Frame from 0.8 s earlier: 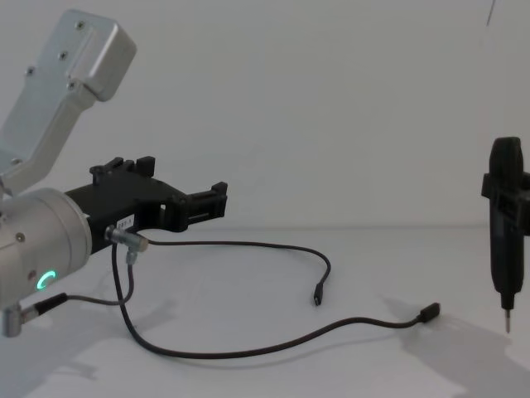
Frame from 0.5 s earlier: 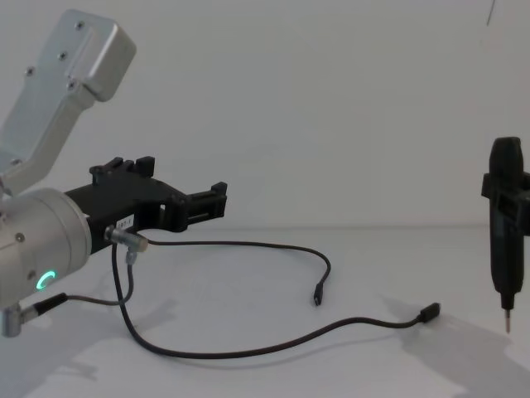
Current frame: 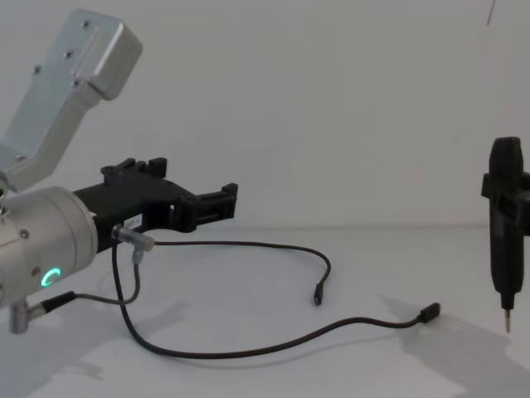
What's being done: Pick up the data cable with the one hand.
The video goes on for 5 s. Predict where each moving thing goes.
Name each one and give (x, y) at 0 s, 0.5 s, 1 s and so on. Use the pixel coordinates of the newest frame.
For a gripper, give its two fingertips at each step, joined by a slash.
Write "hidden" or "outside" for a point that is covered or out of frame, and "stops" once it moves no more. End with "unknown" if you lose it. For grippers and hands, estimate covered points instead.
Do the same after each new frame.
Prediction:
black data cable: (248, 307) (248, 307) (248, 307) (248, 307) (248, 307) (248, 307) (248, 307) (246, 304) (245, 295) (246, 287) (248, 282)
left gripper: (232, 201)/(161, 170) (271, 224)/(205, 194) (316, 270)/(260, 238) (354, 302)/(303, 270) (366, 316)/(316, 285) (375, 327)/(329, 299) (373, 329)/(341, 308) (360, 323)/(347, 312) (353, 304)/(348, 299) (354, 282)/(349, 278) (355, 267)/(351, 262)

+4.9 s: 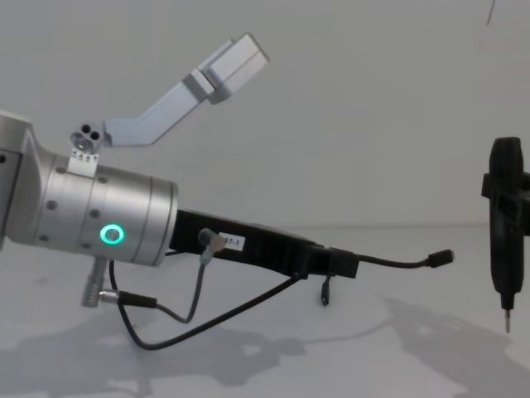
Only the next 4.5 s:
black voltage tester pen: (507, 224) (504, 200) (497, 177) (488, 171) (485, 172) (485, 172) (486, 172) (486, 170) (485, 166) (484, 163)
right gripper: (488, 186)/(520, 183) (487, 161)/(520, 161) (483, 138)/(516, 142) (475, 133)/(508, 137) (473, 135)/(504, 138) (474, 134)/(503, 138) (476, 134)/(503, 138) (476, 130)/(502, 135) (476, 125)/(501, 131) (476, 122)/(500, 128)

